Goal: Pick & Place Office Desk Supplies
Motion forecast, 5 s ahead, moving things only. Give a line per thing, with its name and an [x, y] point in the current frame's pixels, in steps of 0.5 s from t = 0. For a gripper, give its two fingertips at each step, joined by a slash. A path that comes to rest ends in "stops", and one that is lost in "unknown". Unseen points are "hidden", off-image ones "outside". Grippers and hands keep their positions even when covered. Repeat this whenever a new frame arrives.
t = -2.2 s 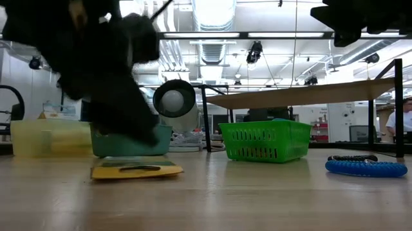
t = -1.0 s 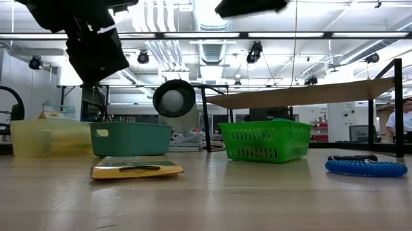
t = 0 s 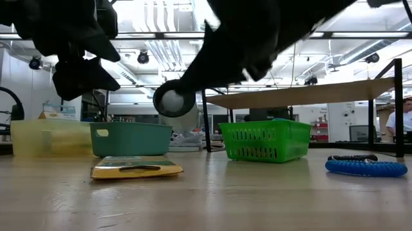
yellow crayon box: [136, 167] [136, 167] [136, 167] [136, 167] [136, 167] [136, 167] [136, 167] [139, 167] [143, 166] [144, 165] [140, 165]
robot's left gripper: [117, 89]/[116, 62] [117, 98]/[118, 75] [106, 137]/[110, 118] [113, 140]/[121, 123] [108, 158]/[117, 145] [111, 157]/[120, 143] [112, 156]/[121, 142] [111, 156]/[121, 142] [112, 155]/[121, 141] [112, 171]/[122, 155] [94, 172]/[105, 147]
robot's right gripper: [179, 91]/[179, 91] [165, 118]/[165, 118] [167, 123]/[167, 123] [172, 132]/[172, 132] [173, 138]/[173, 138] [164, 149]/[164, 149] [167, 153]/[167, 153] [174, 167]/[174, 167] [186, 176]/[186, 176] [187, 178]/[187, 178] [188, 179]/[188, 179]

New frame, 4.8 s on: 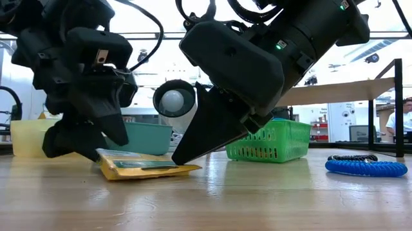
yellow crayon box: [143, 164] [138, 164] [136, 161] [135, 161] [135, 161] [135, 161] [135, 161] [136, 160] stops
robot's left gripper: [101, 173]/[113, 151] [95, 172]/[104, 146] [99, 176]/[107, 155] [102, 173]/[107, 158] [101, 174]/[107, 158] [101, 173]/[107, 158] [102, 173]/[108, 158] [102, 172]/[108, 158] [108, 162]/[111, 153] stops
robot's right gripper: [188, 179]/[188, 179] [188, 179]/[188, 179] [188, 179]/[188, 179] [188, 179]/[188, 179] [188, 179]/[188, 179] [187, 178]/[187, 178] [186, 177]/[186, 177] [186, 177]/[186, 177] [186, 178]/[186, 178] [182, 162]/[182, 162] [183, 112]/[183, 112]

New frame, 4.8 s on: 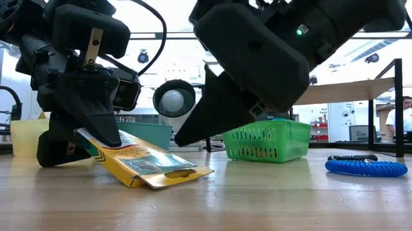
yellow crayon box: [138, 159] [138, 159] [140, 160] [147, 157] [151, 156] [136, 123] [116, 82] [98, 49] [84, 60] [78, 97] [83, 112]
robot's left gripper: [108, 163]/[111, 155] [108, 163]/[111, 154] [111, 160]/[113, 152] [117, 153]/[119, 145] [119, 149]/[121, 144] [133, 92]/[133, 85] [117, 72]/[119, 67] [81, 48]/[82, 44] [75, 52]/[77, 50] [69, 93]/[70, 92] [73, 107]/[75, 107]
robot's right gripper: [181, 140]/[181, 140] [207, 55]/[207, 55] [263, 49]/[263, 49] [276, 75]/[276, 75] [276, 76]/[276, 76] [276, 75]/[276, 75] [276, 76]/[276, 76] [276, 76]/[276, 76] [276, 76]/[276, 76] [276, 76]/[276, 76] [274, 79]/[274, 79]

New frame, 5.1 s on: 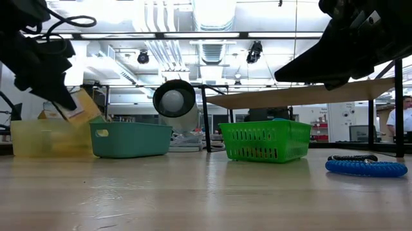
yellow crayon box: [84, 115] [86, 124] [88, 126] [94, 128] stops
robot's left gripper: [74, 107]/[76, 107] [73, 109]/[77, 108] [74, 107]/[82, 106] [88, 80]/[97, 77] [116, 51]/[117, 40] [115, 56]/[115, 48] [111, 52]/[105, 44] [91, 56]/[77, 45] [59, 75]/[29, 67] outside outside
robot's right gripper: [274, 79]/[274, 79] [274, 79]/[274, 79] [274, 79]/[274, 79] [274, 79]/[274, 79] [274, 79]/[274, 79] [278, 88]/[278, 88] [283, 58]/[283, 58] [290, 29]/[290, 29] stops

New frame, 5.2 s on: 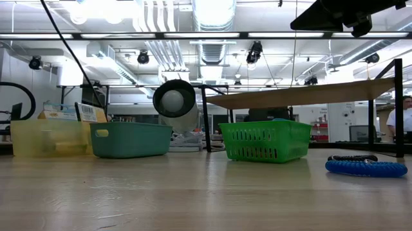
orange coil wristband: hidden hidden hidden hidden hidden [54, 108] [93, 102] [132, 105] [135, 128] hidden hidden
robot's left gripper: outside outside outside outside outside outside [105, 84]/[105, 84] [128, 95]/[128, 95] [130, 116]/[130, 116] [128, 128]/[132, 129] [129, 118]/[138, 117]

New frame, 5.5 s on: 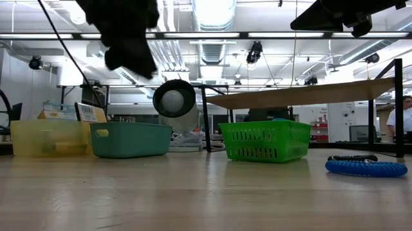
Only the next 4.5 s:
robot's left gripper: [150, 81]/[154, 74] outside outside outside [77, 9]/outside [76, 16]/[52, 7] [73, 38]/[49, 32] [72, 40]/[49, 29] stops
robot's right gripper: [291, 28]/[291, 28] [291, 28]/[291, 28] [291, 28]/[291, 28] [291, 28]/[291, 28] [291, 28]/[291, 28] [282, 26]/[282, 26] outside outside outside [287, 2]/[287, 2]

